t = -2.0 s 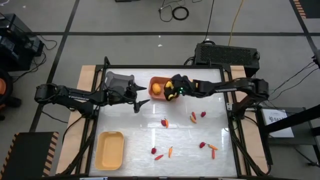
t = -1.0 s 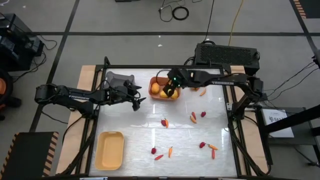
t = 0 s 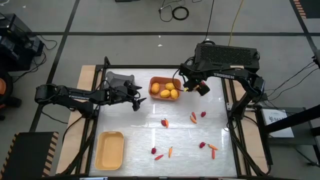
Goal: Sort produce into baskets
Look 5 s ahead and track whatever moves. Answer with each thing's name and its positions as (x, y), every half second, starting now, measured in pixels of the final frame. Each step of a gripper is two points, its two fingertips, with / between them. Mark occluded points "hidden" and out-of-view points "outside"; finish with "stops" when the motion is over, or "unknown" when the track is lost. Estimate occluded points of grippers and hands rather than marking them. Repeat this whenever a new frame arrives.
orange mango: (195, 86) (195, 86) (195, 86) (192, 87) (183, 86) hidden hidden hidden hidden (162, 86) (162, 86)
robot's left gripper: (142, 88)/(146, 98) (142, 88)/(146, 98) (143, 88)/(147, 98) (146, 88)/(150, 98) (143, 89)/(147, 99) (140, 90)/(144, 100) (140, 90)/(144, 101) (140, 90)/(144, 100) (140, 90)/(144, 100) (141, 93)/(145, 103) (147, 107)/(146, 118)
robot's right gripper: (197, 88)/(192, 81) (198, 86)/(194, 78) (198, 88)/(194, 81) (197, 88)/(193, 82) (194, 86)/(192, 79) (175, 88)/(173, 80) (159, 89)/(159, 82) (162, 87)/(163, 77) (164, 90)/(166, 80) (177, 107)/(180, 97) (179, 130)/(184, 120)

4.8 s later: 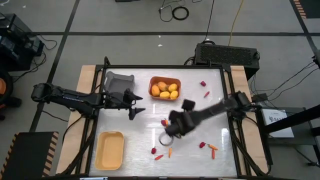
robot's left gripper: (143, 100)/(146, 110) (147, 116)/(143, 129) (150, 119)/(147, 132) (154, 122)/(151, 135) (155, 116)/(154, 128) (152, 112)/(154, 123) (165, 125)/(166, 137) (164, 122)/(166, 134) (165, 115)/(165, 126) (164, 117)/(164, 128) (164, 120)/(164, 128)
robot's right gripper: (181, 119)/(185, 109) (174, 140)/(179, 129) (162, 138)/(166, 126) (162, 132)/(165, 121) (159, 124)/(163, 114) (161, 131)/(163, 120) (180, 132)/(183, 121) (181, 137)/(184, 124) stops

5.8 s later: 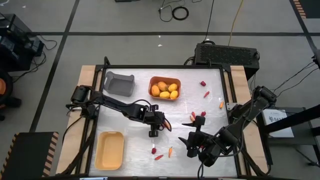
red strawberry: (162, 125) hidden hidden hidden hidden hidden (139, 143) hidden hidden (116, 147) hidden
robot's left gripper: (162, 121)/(162, 126) (164, 119)/(165, 128) (164, 118)/(165, 129) (165, 119)/(166, 129) (164, 124)/(165, 130) (164, 126)/(164, 130) (140, 141)/(140, 146) (115, 151)/(115, 155) (110, 150)/(111, 155) (109, 145)/(110, 153) (127, 145)/(127, 154)
robot's right gripper: (179, 137)/(182, 124) (179, 138)/(182, 125) (179, 138)/(182, 125) (179, 138)/(182, 125) (179, 138)/(182, 125) (178, 138)/(181, 125) (176, 140)/(179, 127) (169, 142)/(172, 130) (167, 144)/(170, 131) (167, 143)/(170, 131) (179, 153)/(181, 140)

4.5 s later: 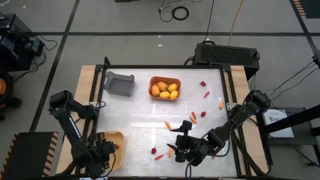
robot's left gripper: (109, 145)/(110, 153) (127, 145)/(127, 154) (166, 144)/(165, 154) (191, 141)/(191, 150) (200, 142)/(200, 150) (201, 141)/(202, 149) (202, 141)/(203, 149) (202, 143)/(203, 147) (185, 145)/(185, 149) (147, 146)/(147, 150) (114, 152)/(115, 157)
robot's right gripper: (167, 143)/(170, 131) (179, 153)/(181, 140) (189, 147)/(193, 136) (195, 144)/(200, 132) (195, 143)/(199, 130) (192, 139)/(197, 127) (192, 138)/(196, 126) (192, 138)/(196, 126) (191, 140)/(196, 128) (190, 142)/(194, 130) (189, 143)/(193, 130)

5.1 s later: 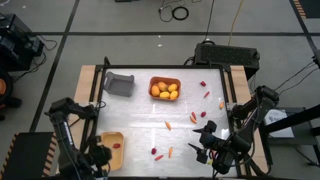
robot's left gripper: (109, 149)/(110, 153) (106, 141)/(108, 146) (109, 137)/(112, 144) (133, 143)/(135, 152) (157, 134)/(159, 143) (169, 138)/(168, 147) (160, 127)/(161, 135) (160, 120)/(160, 128) stops
robot's right gripper: (188, 143)/(193, 131) (187, 143)/(191, 131) (186, 142)/(190, 130) (184, 140)/(189, 128) (184, 138)/(189, 127) (192, 116)/(201, 110) (196, 90)/(205, 87) (198, 82)/(207, 79) (199, 84)/(207, 82) (200, 84)/(206, 83) (202, 84)/(205, 83)

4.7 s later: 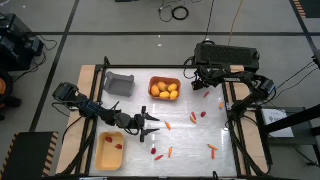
red strawberry: hidden hidden (182, 85) (165, 107) (135, 138) (118, 146) (116, 142) stops
robot's left gripper: (160, 121)/(160, 129) (158, 118)/(158, 127) (140, 104)/(142, 112) (133, 98)/(134, 105) stops
robot's right gripper: (201, 84)/(206, 83) (202, 84)/(204, 83) (191, 83)/(193, 83) (162, 106)/(162, 104) (132, 148)/(132, 145) (114, 148)/(114, 145) (113, 144)/(114, 138) (124, 144)/(125, 135) (154, 157)/(152, 148) (157, 159)/(150, 153) (155, 155)/(148, 150)

